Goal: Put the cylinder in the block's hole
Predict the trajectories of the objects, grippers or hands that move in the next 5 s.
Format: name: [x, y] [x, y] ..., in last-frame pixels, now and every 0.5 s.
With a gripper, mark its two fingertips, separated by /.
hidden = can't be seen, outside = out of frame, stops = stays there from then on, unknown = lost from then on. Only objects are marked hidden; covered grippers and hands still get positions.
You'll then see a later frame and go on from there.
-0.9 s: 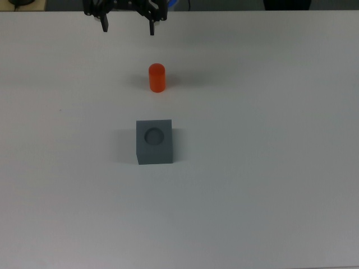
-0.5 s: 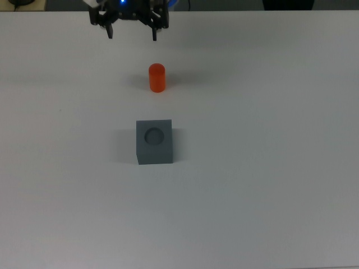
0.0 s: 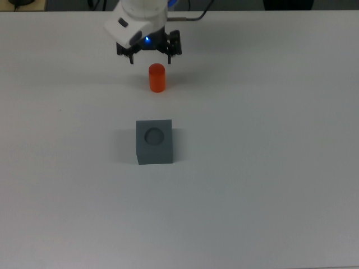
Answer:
orange cylinder: [157, 78] [157, 78] [157, 78] [157, 78] [152, 77] [147, 73] [147, 96] [149, 119] [152, 129] stops
gripper: [135, 61]/[169, 61] [136, 69]/[168, 68] [139, 77]/[170, 76] [138, 77]/[169, 75] [145, 78]/[162, 77] [141, 74]/[158, 72] [137, 91]/[157, 89] [140, 121]/[160, 119] [143, 128]/[163, 126] [145, 127]/[165, 125] [137, 120]/[172, 118]

